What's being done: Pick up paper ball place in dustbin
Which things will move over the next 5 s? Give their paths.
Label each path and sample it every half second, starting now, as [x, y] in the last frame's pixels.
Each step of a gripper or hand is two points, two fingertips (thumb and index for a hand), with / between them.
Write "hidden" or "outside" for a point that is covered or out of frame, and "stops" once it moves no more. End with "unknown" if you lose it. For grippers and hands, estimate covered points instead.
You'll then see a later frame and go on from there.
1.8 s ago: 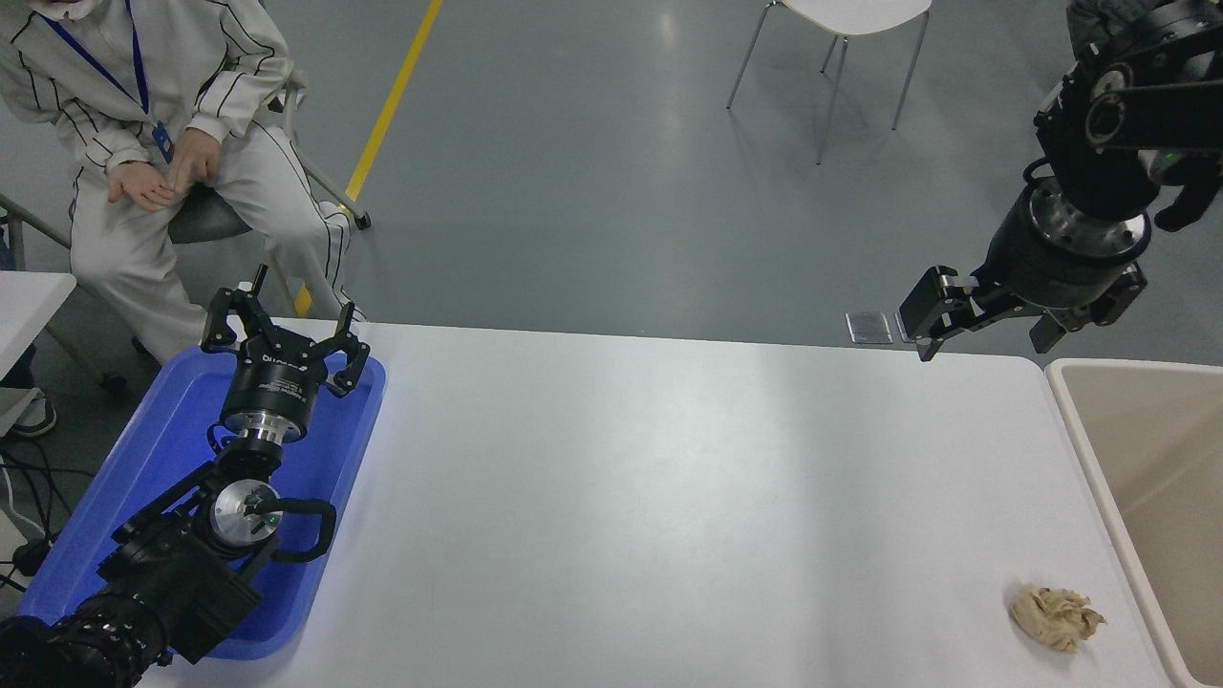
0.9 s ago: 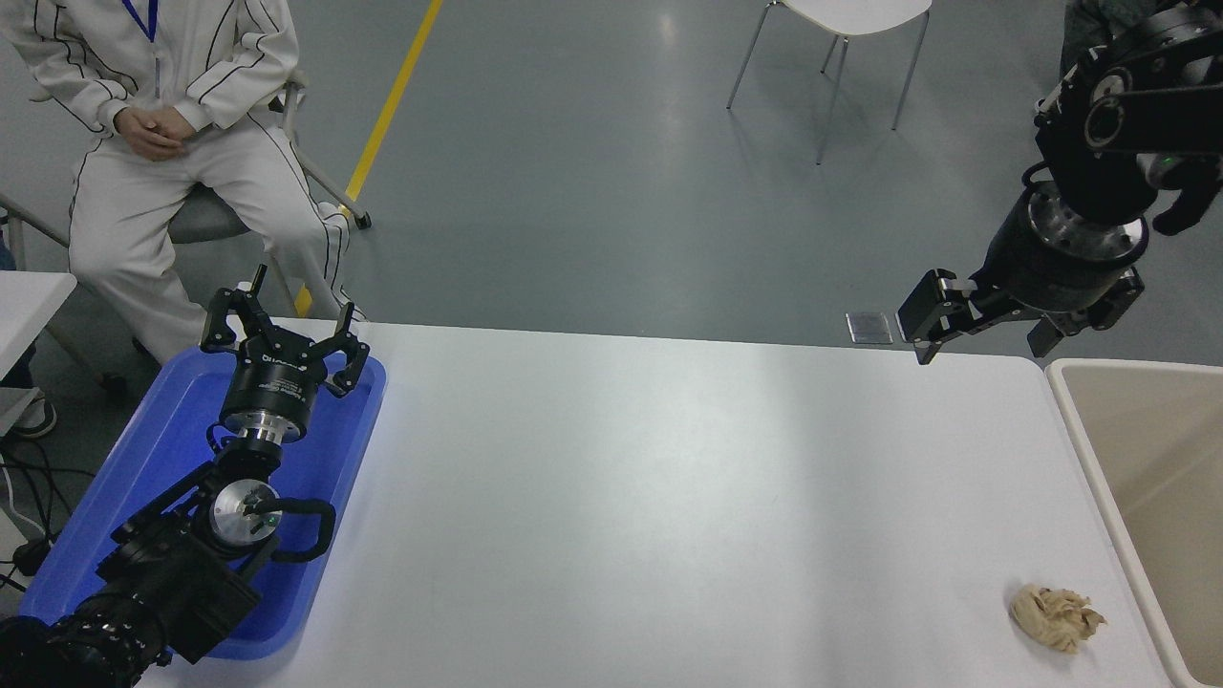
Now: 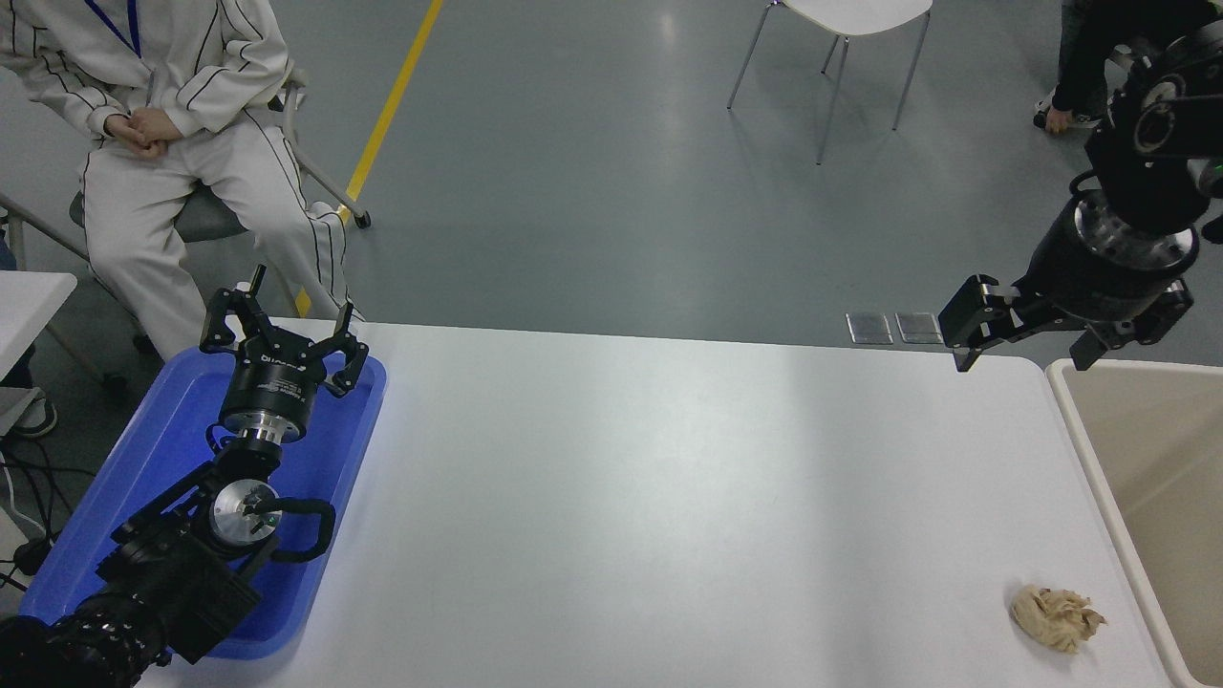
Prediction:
crumpled brown paper ball: [1055, 617] [1055, 617] [1055, 617] [1055, 617] [1055, 617] [1061, 617] [1069, 619] [1070, 626] [1076, 636] [1079, 610] [1093, 516]
left hand: [147, 134]/[157, 151] [145, 147]/[154, 164] [146, 153]/[155, 170] [143, 153]/[152, 169] [135, 143]/[143, 164] [134, 134]/[140, 159] [134, 132]/[141, 156] [125, 137]/[128, 160] [109, 153]/[105, 175] [117, 156]/[110, 177] [120, 150]/[113, 170]
right hand: [126, 120]/[122, 140] [121, 129]/[120, 150] [121, 133]/[121, 155] [121, 134]/[120, 155] [116, 133]/[116, 157] [115, 131]/[117, 158] [115, 131]/[119, 158] [113, 134]/[109, 157] [109, 134]/[97, 155] [105, 115]/[109, 139] [118, 133]/[117, 152]
robot's right gripper: [966, 361]/[1076, 360] [1048, 380]/[1165, 392] [1117, 473]/outside [1093, 569]/[1193, 610] [1052, 585]/[1142, 629] [1039, 587]/[1124, 633] [1034, 588]/[1111, 632] [1057, 628]/[1057, 628] [1078, 641]/[1078, 641] [1068, 622]/[1068, 622] [1077, 517]/[1077, 517]

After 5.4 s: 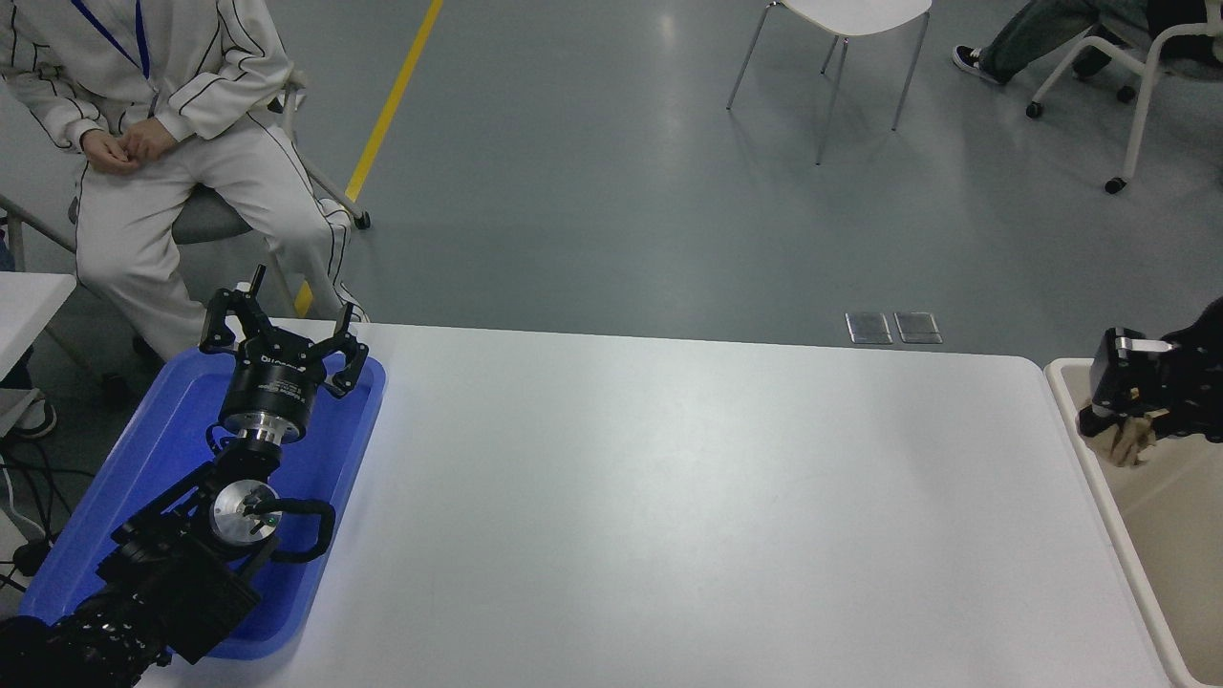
crumpled brown paper ball: [1124, 436] [1172, 443] [1211, 476] hidden hidden hidden hidden hidden hidden hidden hidden
robot's right gripper: [1106, 434]/[1106, 434] [1148, 429]/[1148, 429] [1217, 494]/[1217, 494] [1211, 337]/[1211, 337] outside outside outside outside outside outside outside

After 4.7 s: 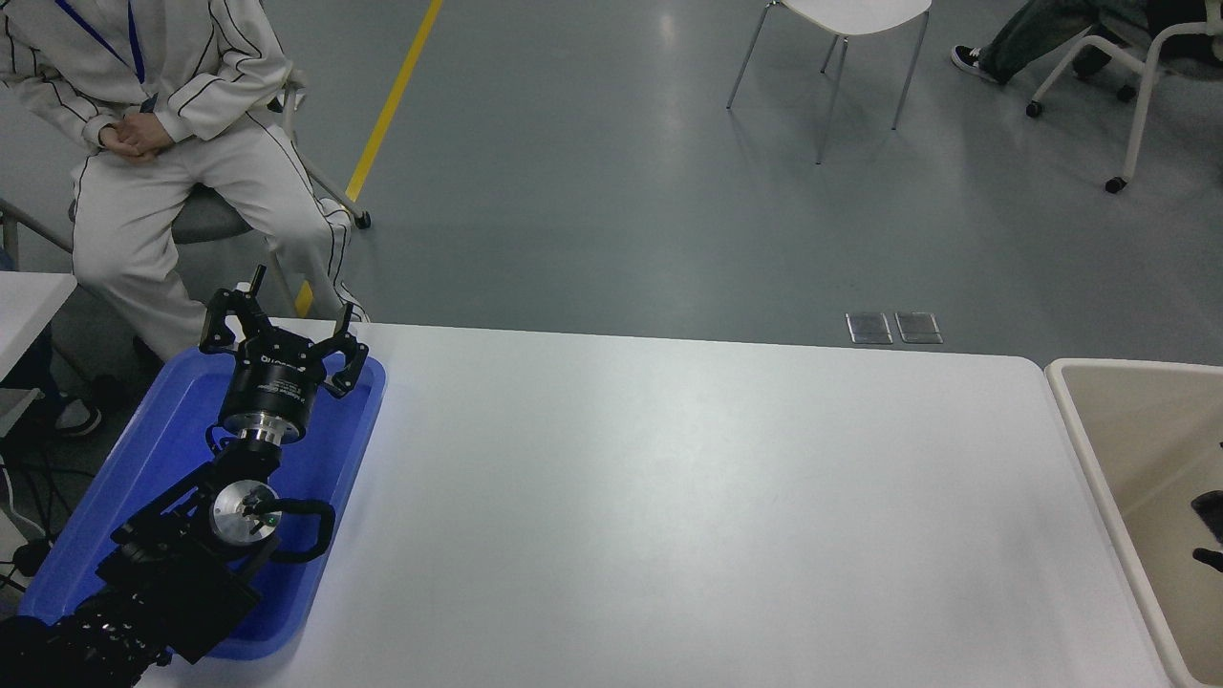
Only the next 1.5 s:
robot's right gripper: outside outside [1204, 371]/[1183, 446] [1121, 309]/[1064, 369]

